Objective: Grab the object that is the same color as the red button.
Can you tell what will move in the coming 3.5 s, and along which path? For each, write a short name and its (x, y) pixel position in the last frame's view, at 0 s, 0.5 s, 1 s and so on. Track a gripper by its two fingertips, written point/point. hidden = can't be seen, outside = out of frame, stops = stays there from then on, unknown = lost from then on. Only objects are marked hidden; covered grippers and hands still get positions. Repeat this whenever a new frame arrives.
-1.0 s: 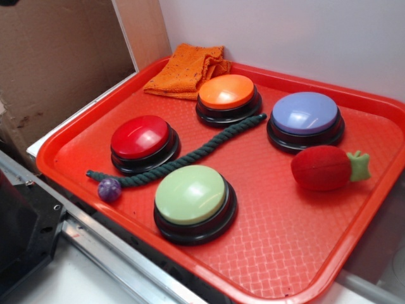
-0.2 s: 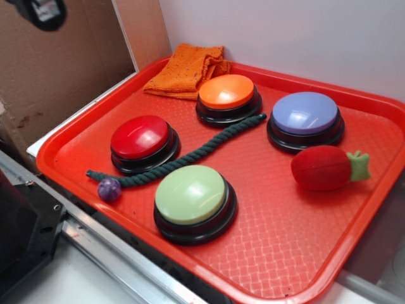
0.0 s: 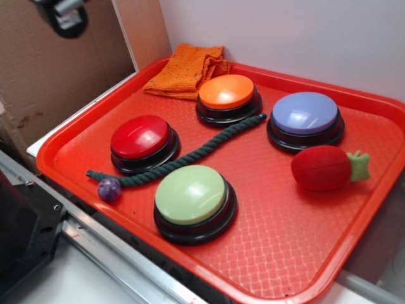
red plush vegetable with green leaves: (328, 168) (328, 168) (328, 168) (328, 168) (331, 170) (336, 173) (321, 163) (301, 149)
robot's right gripper: (66, 4)/(88, 32) (177, 31)/(188, 78) (272, 81)/(255, 130) (321, 119)/(299, 163) (345, 146)/(324, 188) (355, 162)/(330, 204) (350, 178)/(335, 205) (325, 169)/(316, 192)

